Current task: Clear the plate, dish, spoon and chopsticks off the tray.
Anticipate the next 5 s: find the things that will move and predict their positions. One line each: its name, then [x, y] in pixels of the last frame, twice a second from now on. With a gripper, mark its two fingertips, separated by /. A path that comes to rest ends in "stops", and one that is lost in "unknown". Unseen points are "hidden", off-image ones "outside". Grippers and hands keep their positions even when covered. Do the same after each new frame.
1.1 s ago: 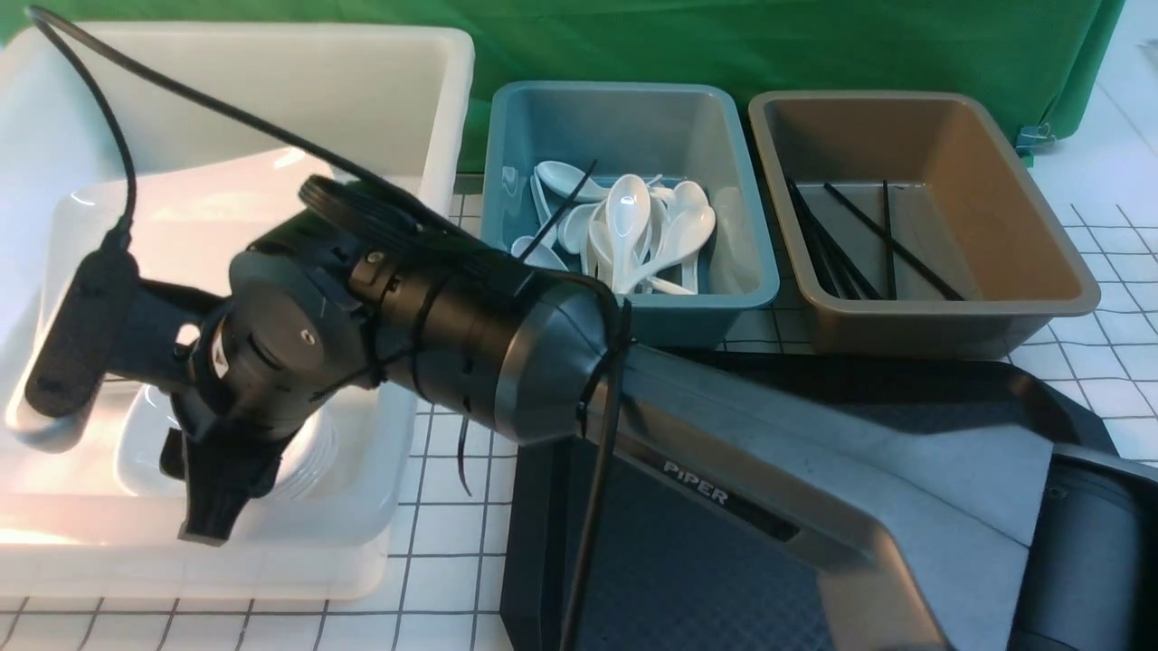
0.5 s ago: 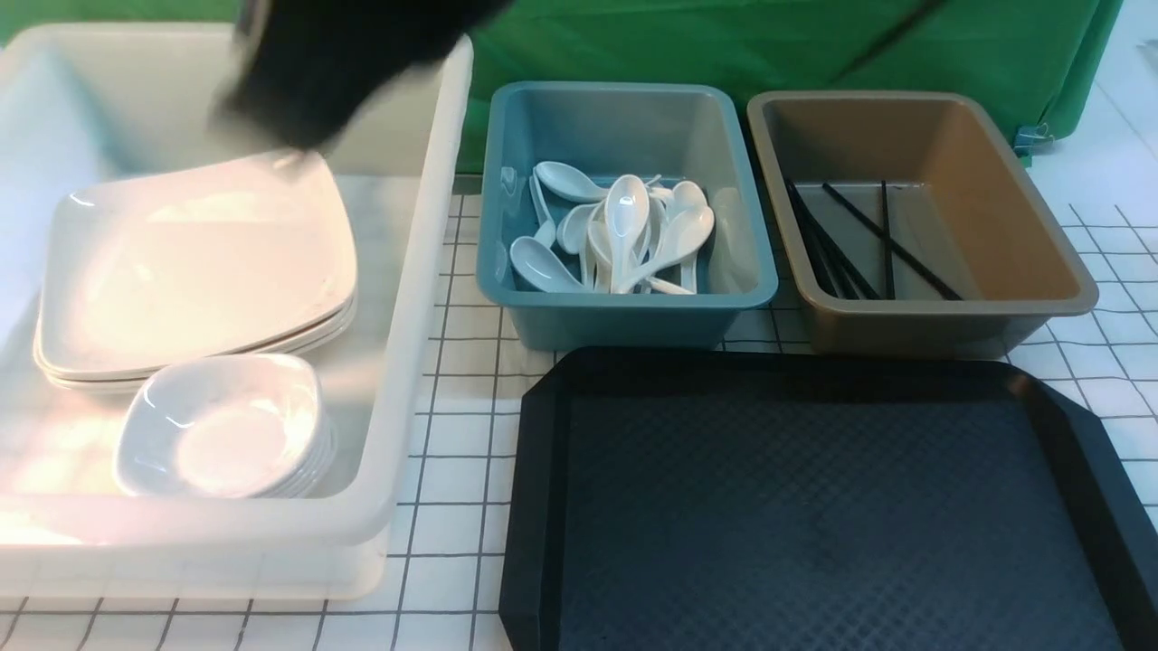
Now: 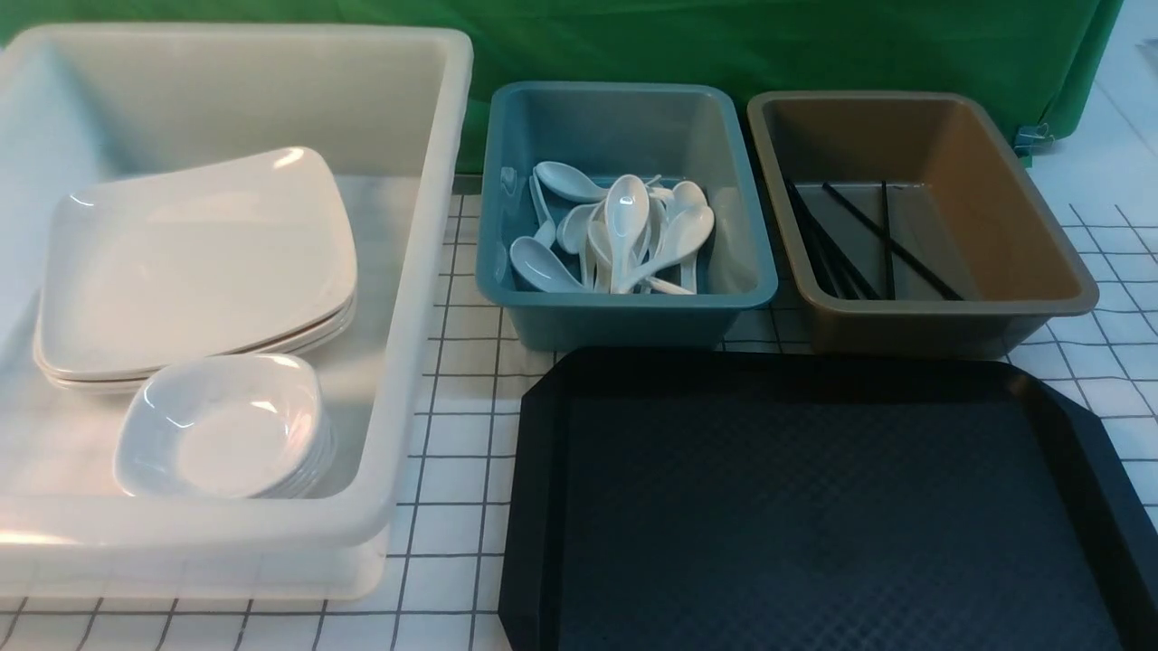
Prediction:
robot's left gripper: outside outside outside outside outside [122, 76]/[123, 76] [339, 192]/[341, 192] [176, 334]/[179, 335] [62, 348]/[64, 349] [64, 446]/[66, 447] outside
robot's right gripper: outside [1081, 625]/[1083, 616] [1043, 624]/[1047, 611] [1047, 629]/[1052, 607] outside outside outside stops

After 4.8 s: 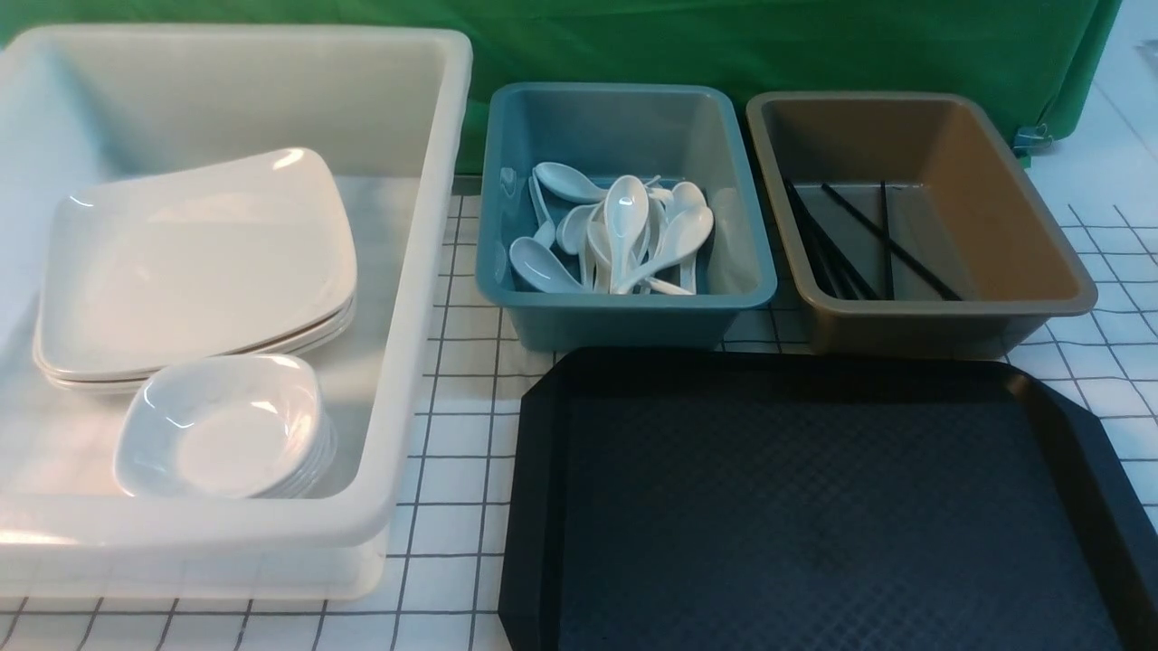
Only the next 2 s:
robot's left gripper: outside outside [12, 568]/[14, 568] stops

